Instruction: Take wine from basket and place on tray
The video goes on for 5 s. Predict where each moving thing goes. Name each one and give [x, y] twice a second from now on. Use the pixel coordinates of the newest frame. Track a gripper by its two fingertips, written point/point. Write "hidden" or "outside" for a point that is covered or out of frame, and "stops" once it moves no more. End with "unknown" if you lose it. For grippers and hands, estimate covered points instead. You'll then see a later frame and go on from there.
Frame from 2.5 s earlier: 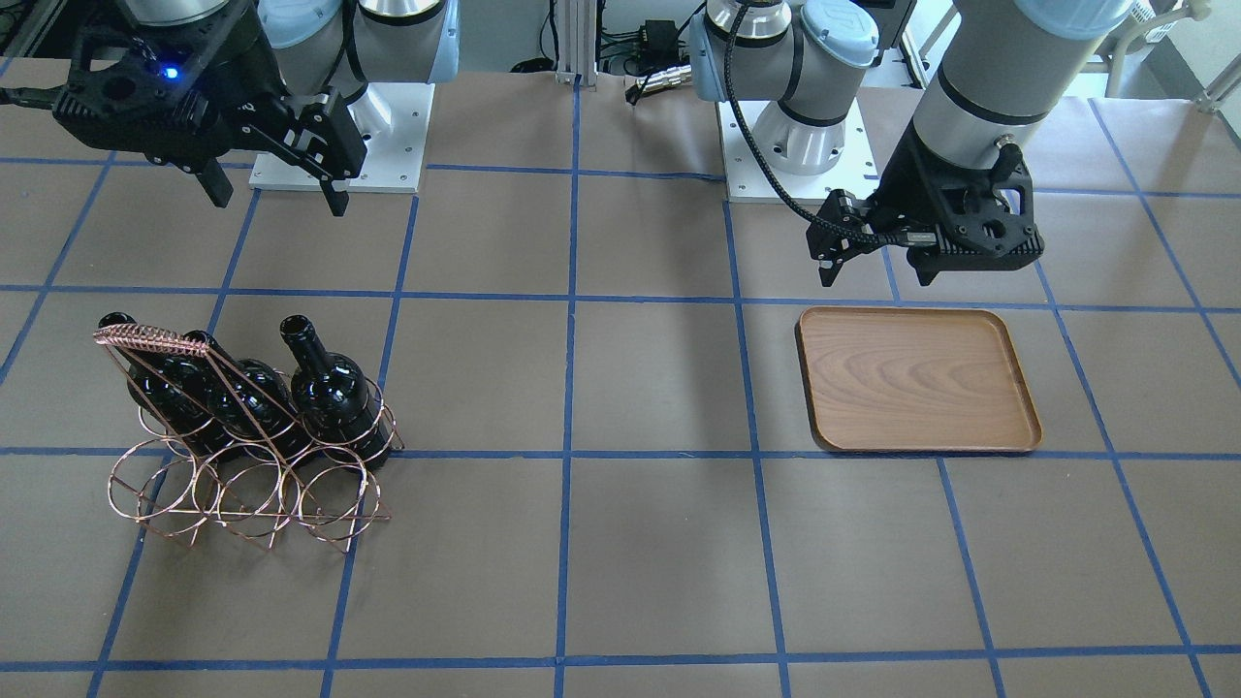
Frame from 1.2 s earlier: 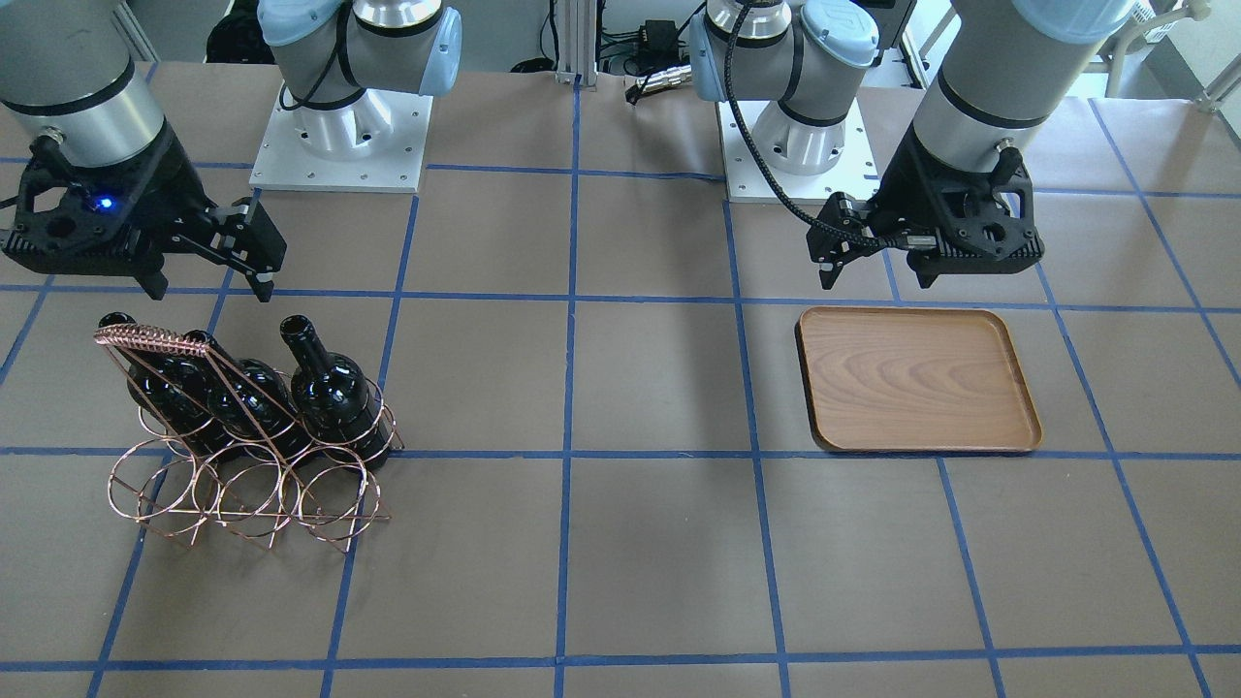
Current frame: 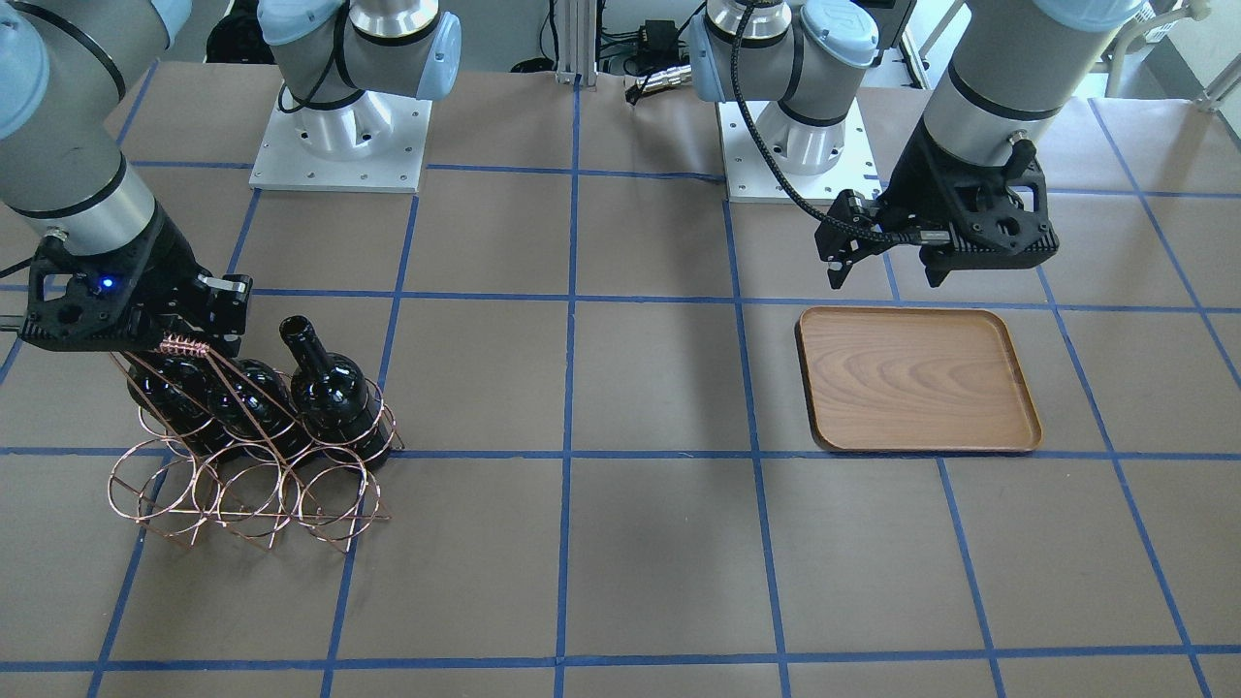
dark wine bottle: [250, 399] [250, 399] [250, 399] [250, 399] [250, 399] [264, 359] [289, 288] [314, 216] [412, 212] [528, 260] [575, 295]
robot's right gripper: [237, 351]/[194, 351] [231, 354]/[201, 355] [248, 354]/[176, 354] [246, 359]/[181, 360] [248, 355]/[187, 355] [238, 348]/[206, 349] [181, 295]/[144, 295] [208, 119]/[169, 117] [416, 140]/[382, 137] [598, 248]/[568, 243] [632, 275]/[604, 269]

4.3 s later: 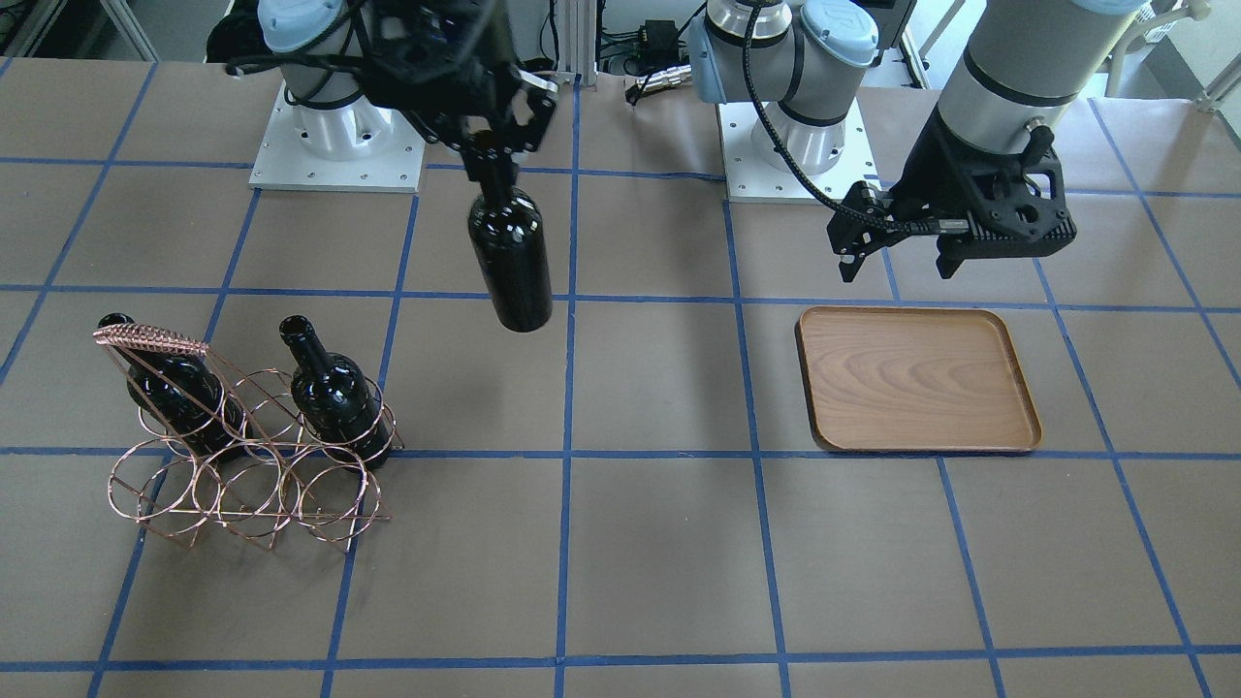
dark wine bottle: [508, 246] [556, 280] [603, 315] [626, 332] stops
robot's left gripper: [936, 274]/[847, 278] [934, 275]/[845, 279] [931, 278]/[843, 281] [931, 279]/[843, 282] [904, 275]/[815, 275] [767, 247]/[678, 234] [705, 262]/[620, 247] [672, 297]/[592, 279] [659, 300]/[590, 282] [649, 301]/[600, 288] [644, 301]/[606, 291]
robot's right gripper: [541, 206]/[509, 203] [624, 270]/[595, 265] [649, 277]/[608, 269] [636, 290]/[552, 277] [436, 276]/[336, 270] [349, 247]/[243, 244] [341, 248]/[236, 243] stops

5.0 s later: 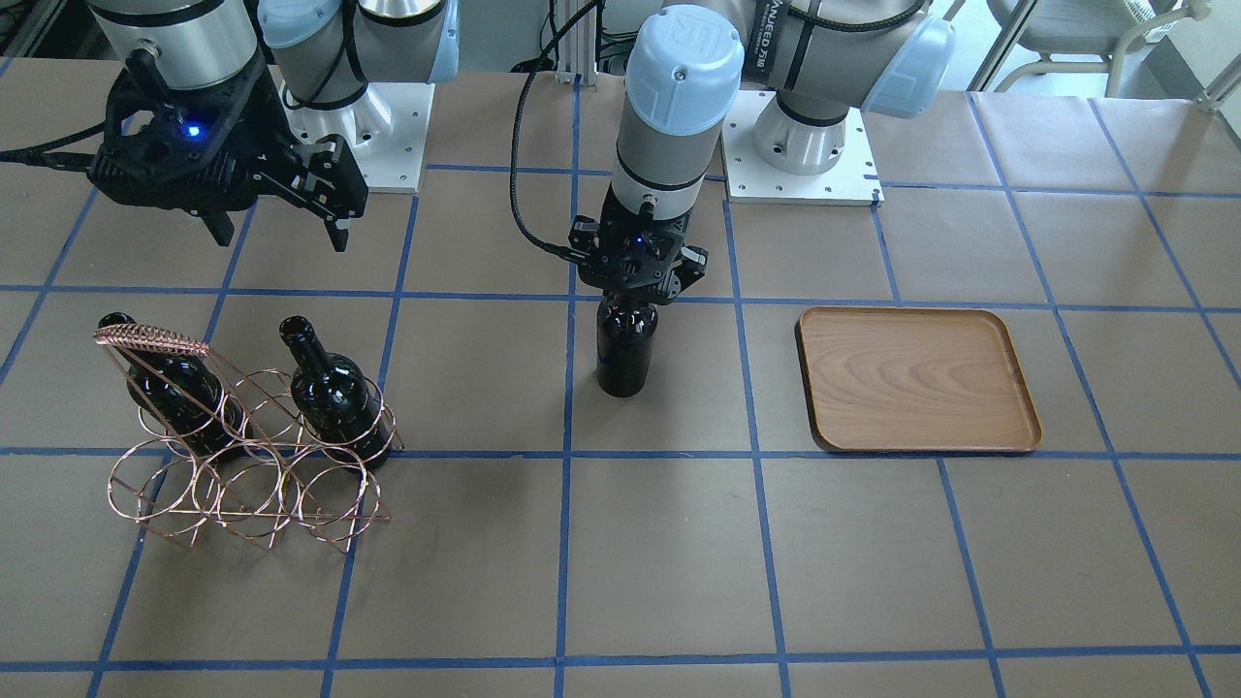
dark wine bottle: [626, 332] [623, 333] [697, 347] [781, 362] [874, 363] [967, 364] [987, 363] [983, 362] [979, 362] stops
robot's left gripper: [644, 301]/[605, 290] [638, 301]/[610, 293] [668, 308]/[638, 300] [798, 325]/[765, 317] [944, 330]/[909, 324] [1025, 330]/[991, 324] [1033, 328]/[1002, 321] [1032, 336]/[1003, 329] stops

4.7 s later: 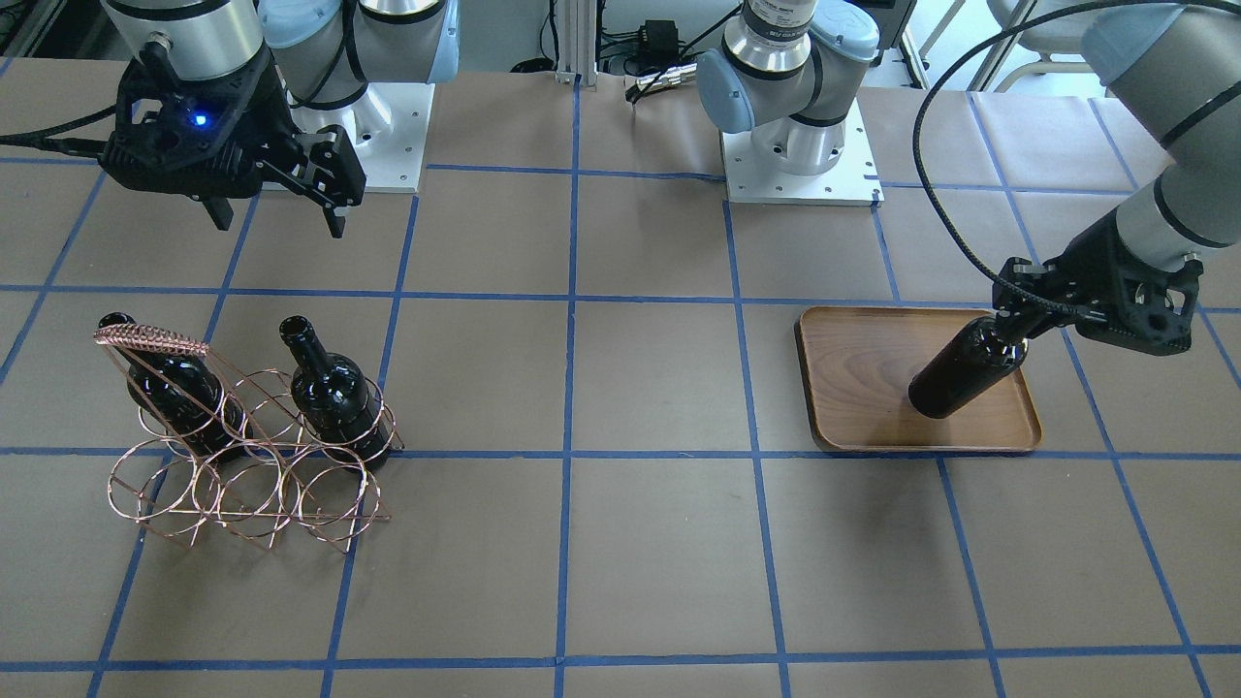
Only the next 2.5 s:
robot's left gripper: [1023, 332]/[995, 326] [1027, 333]/[989, 324] [1051, 312]/[979, 303] [1073, 285]/[988, 287] [980, 263]/[890, 268] [898, 247]/[803, 244]
robot's right gripper: [334, 235]/[232, 227] [334, 232]/[231, 225] [335, 223]/[230, 217] [330, 190]/[221, 185] [334, 186]/[226, 181] [339, 191]/[232, 186]

